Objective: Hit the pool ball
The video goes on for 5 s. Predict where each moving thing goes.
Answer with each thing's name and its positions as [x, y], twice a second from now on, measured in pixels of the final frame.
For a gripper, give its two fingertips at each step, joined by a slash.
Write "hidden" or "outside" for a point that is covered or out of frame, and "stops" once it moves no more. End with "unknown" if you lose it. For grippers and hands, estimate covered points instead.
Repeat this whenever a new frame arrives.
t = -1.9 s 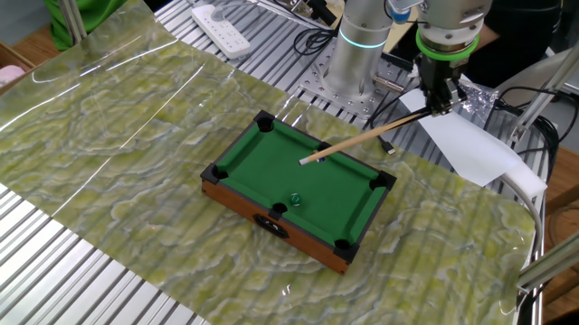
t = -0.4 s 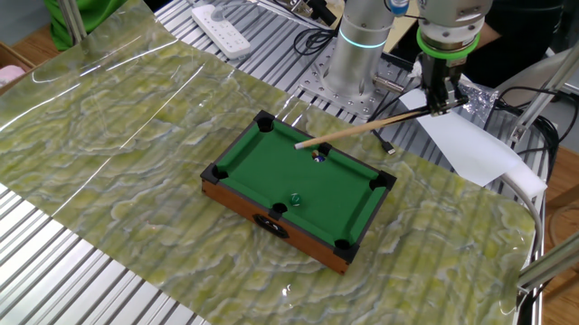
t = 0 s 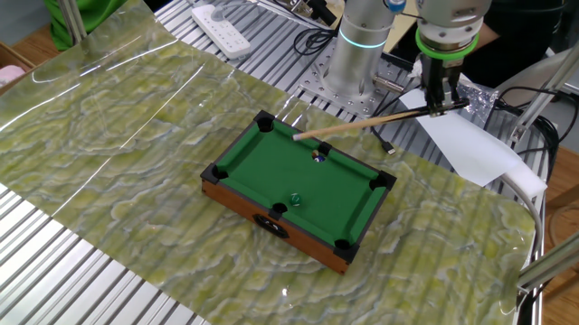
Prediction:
wooden cue stick with black handle: [382, 120] [383, 109] [383, 106] [384, 104] [385, 103] [385, 103] [385, 103] [385, 103] [384, 102] [379, 99] [376, 104]
gripper: [438, 113]/[436, 106] [437, 113]/[437, 107] [436, 113]/[438, 107] [436, 114]/[438, 108] [436, 113]/[437, 107] [436, 114]/[437, 108] [436, 113]/[438, 107] [436, 113]/[437, 108] [433, 114]/[435, 108] [428, 114]/[430, 109] [425, 118]/[427, 112]

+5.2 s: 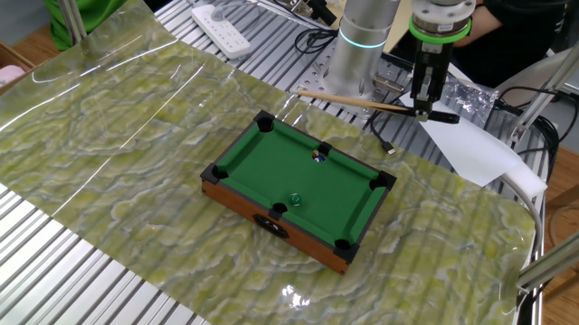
wooden cue stick with black handle: [375, 106] [373, 112] [370, 118] stops
gripper: [425, 120]/[427, 114] [424, 125]/[426, 119] [421, 132]/[423, 126] [421, 128]/[423, 122] [423, 126]/[423, 119] [424, 124]/[423, 118] [425, 117]/[424, 110] [425, 115]/[423, 109] stops

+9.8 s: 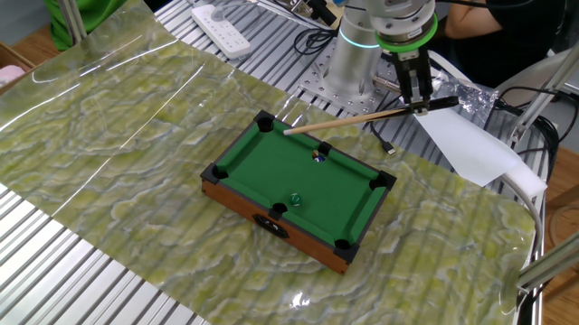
wooden cue stick with black handle: [372, 116] [377, 111] [382, 104] [386, 93] [389, 91] [392, 97] [394, 105] [394, 112] [394, 119] [393, 126] [391, 130]
gripper: [427, 111]/[427, 104] [431, 107]/[430, 101] [438, 95]/[437, 88] [443, 83]/[442, 76] [447, 78]/[445, 71] [449, 78]/[445, 72] [449, 81]/[444, 74] [447, 85]/[442, 79] [447, 94]/[442, 88] [445, 98]/[440, 92] [441, 102]/[436, 97]

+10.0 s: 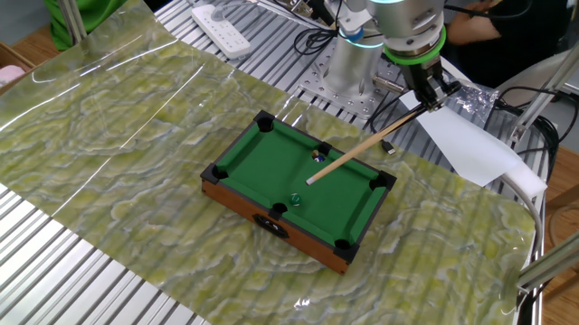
wooden cue stick with black handle: [384, 134] [384, 135] [385, 135] [385, 135] [385, 135] [383, 139] [382, 141] [381, 143] [379, 145] [376, 147] [374, 149]
gripper: [435, 107]/[430, 102] [435, 106]/[430, 101] [435, 107]/[430, 101] [435, 108]/[430, 102] [434, 108]/[429, 103] [432, 111]/[427, 106] [431, 115]/[427, 109] [431, 117]/[426, 111] [430, 118]/[425, 112] [427, 119]/[422, 114] [424, 123]/[419, 117]

